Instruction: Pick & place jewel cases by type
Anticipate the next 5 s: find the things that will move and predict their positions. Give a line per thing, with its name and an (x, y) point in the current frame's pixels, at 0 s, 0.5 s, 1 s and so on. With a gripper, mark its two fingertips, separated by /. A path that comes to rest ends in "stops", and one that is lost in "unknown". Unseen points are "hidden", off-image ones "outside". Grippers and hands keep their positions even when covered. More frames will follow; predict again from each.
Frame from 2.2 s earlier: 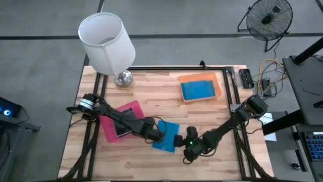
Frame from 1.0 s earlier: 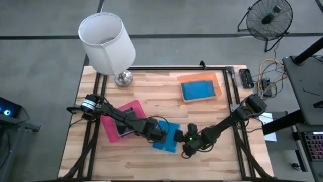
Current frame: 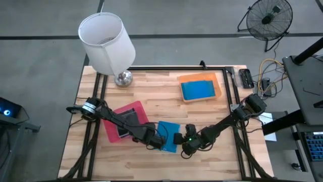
blue jewel case: (167, 137) (169, 136) (171, 136) (173, 135) (174, 135) (175, 134) (176, 134) (176, 133) (175, 131) (175, 129) (177, 128)
robot's left gripper: (153, 139)/(153, 139) (159, 145)/(159, 145) (163, 143)/(163, 143) (161, 143)/(161, 143) (162, 142)/(162, 142) (165, 142)/(165, 142) (166, 141)/(166, 141) (167, 142)/(167, 142) stops
robot's right gripper: (176, 139)/(182, 139) (180, 140)/(186, 141) (182, 140)/(188, 139) (181, 139)/(187, 137) (178, 138)/(184, 136) (179, 136)/(185, 135) (182, 134)/(188, 133) (181, 133)/(186, 131) (176, 133)/(181, 130) (178, 133)/(182, 132) (180, 131)/(180, 131)

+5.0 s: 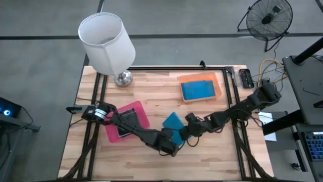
blue jewel case: (177, 128) (183, 107) (189, 95) (195, 86) (201, 76) (197, 80) (194, 83) (193, 86) (194, 89) stops
robot's left gripper: (168, 143)/(168, 143) (172, 139)/(174, 141) (175, 135)/(177, 137) (173, 134)/(175, 137) (170, 140)/(171, 143) (165, 138)/(166, 141) (163, 138)/(164, 141) (162, 139)/(163, 143) (162, 140)/(163, 143) (164, 140)/(165, 144) (168, 131)/(169, 135)
robot's right gripper: (180, 131)/(180, 131) (186, 113)/(186, 113) (197, 85)/(197, 85) (199, 80)/(199, 80) (199, 79)/(199, 80) (194, 85)/(194, 85) (190, 86)/(190, 86) (188, 88)/(191, 90) (188, 86)/(193, 90) (190, 85)/(196, 88) (190, 86)/(197, 87)

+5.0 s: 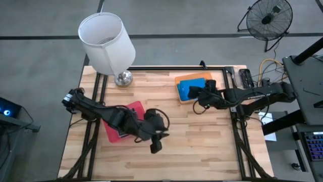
robot's left gripper: (168, 131)/(169, 135) (157, 106)/(158, 109) (134, 86)/(136, 88) (129, 92)/(130, 95) (122, 91)/(123, 94) (123, 106)/(123, 109) (120, 110)/(119, 113) (121, 114)/(121, 117) (122, 116)/(121, 119) (124, 118)/(123, 121) (125, 118)/(124, 121)
robot's right gripper: (190, 86)/(197, 87) (194, 96)/(199, 93) (206, 104)/(207, 97) (215, 115)/(213, 105) (222, 113)/(219, 103) (223, 120)/(218, 111) (223, 127)/(218, 118) (219, 130)/(214, 122) (219, 130)/(214, 122) stops

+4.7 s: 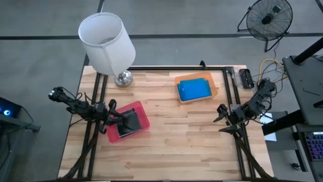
robot's right gripper: (218, 130)/(214, 122) (213, 127)/(210, 119) stops

